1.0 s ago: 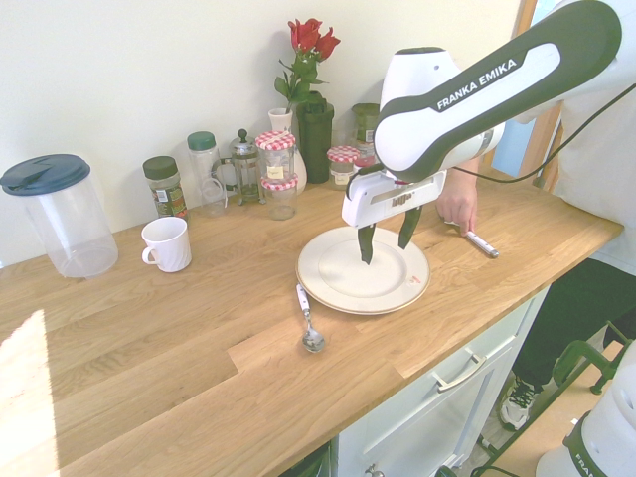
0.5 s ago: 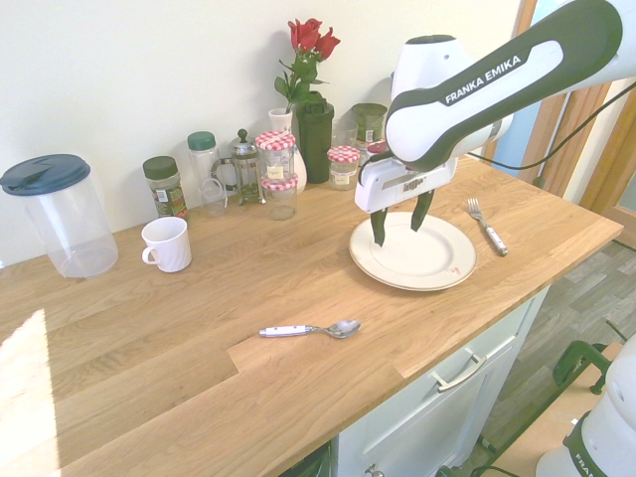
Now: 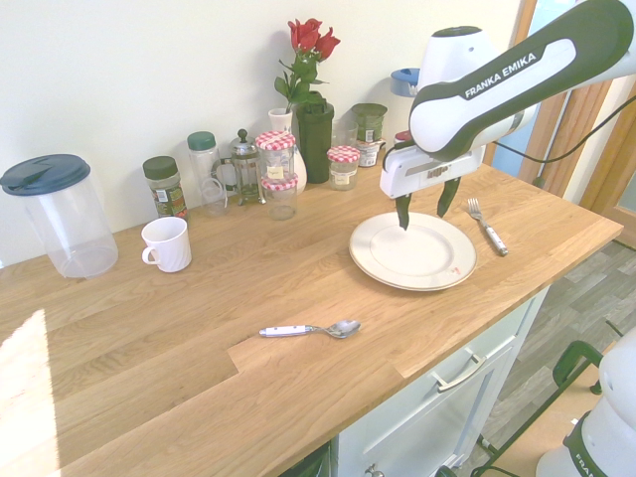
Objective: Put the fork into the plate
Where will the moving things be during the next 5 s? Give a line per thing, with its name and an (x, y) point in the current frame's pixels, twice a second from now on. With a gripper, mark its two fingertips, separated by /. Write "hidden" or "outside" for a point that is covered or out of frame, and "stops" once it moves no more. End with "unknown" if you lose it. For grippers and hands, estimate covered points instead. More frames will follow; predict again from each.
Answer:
fork with white handle: (487, 228) (487, 228) (487, 228) (487, 228) (487, 228) (487, 228) (487, 228) (489, 229) (478, 223) (456, 211) (409, 219)
robot gripper: (404, 230)/(440, 218) (444, 217)/(480, 206) (468, 229)/(506, 220) (491, 243)/(530, 236) (490, 242)/(523, 237) (486, 240)/(514, 237) (485, 238)/(506, 237) (489, 238)/(501, 237) (479, 232)/(488, 230) (457, 220)/(465, 218) (410, 225)/(418, 222)

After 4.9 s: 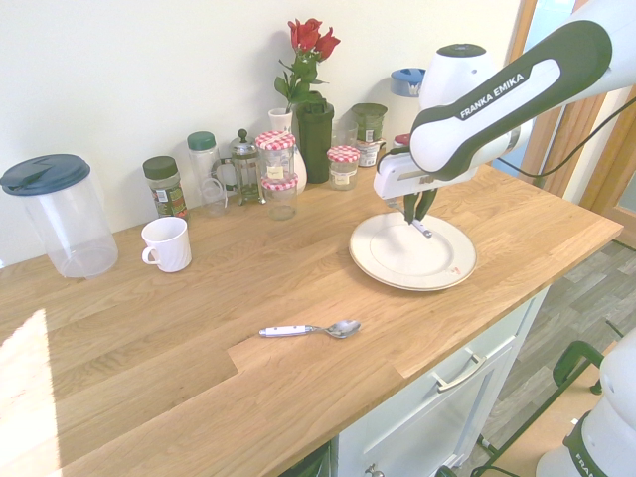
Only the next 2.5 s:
fork with white handle: (408, 218) (413, 229) (435, 241) (437, 253) stops
robot gripper: (409, 224)/(417, 221) (414, 235)/(423, 232) (438, 249)/(446, 245) (438, 259)/(447, 255) (436, 261)/(451, 255) (434, 262)/(453, 255)

